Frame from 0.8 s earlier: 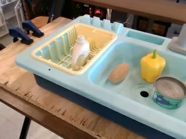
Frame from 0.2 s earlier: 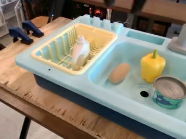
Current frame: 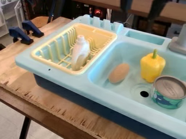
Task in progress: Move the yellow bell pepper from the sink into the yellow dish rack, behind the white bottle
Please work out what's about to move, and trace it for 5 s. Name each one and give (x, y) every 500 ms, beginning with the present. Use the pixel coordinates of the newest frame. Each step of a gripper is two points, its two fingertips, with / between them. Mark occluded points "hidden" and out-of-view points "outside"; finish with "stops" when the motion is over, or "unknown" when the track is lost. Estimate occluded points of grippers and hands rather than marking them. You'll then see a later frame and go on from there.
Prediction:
yellow bell pepper: (153, 67) (153, 67) (153, 67) (153, 67) (153, 67) (153, 67) (154, 62) (150, 45) (118, 20) (92, 15) (79, 20)
black robot gripper: (125, 12)/(151, 19) (145, 38)/(171, 47) (145, 45)/(170, 55) (145, 47)/(169, 57) (147, 49)/(167, 59) (150, 57)/(159, 61) (151, 52)/(157, 54) (147, 34)/(153, 35) (116, 10)/(121, 10) (89, 5)/(94, 5) (75, 9)/(80, 11)

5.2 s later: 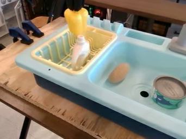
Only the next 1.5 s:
yellow bell pepper: (76, 20) (77, 25) (78, 30) (79, 34)
black robot gripper: (72, 10)/(77, 11) (72, 15)/(78, 16) (73, 20)/(80, 21) (74, 26)/(81, 26)

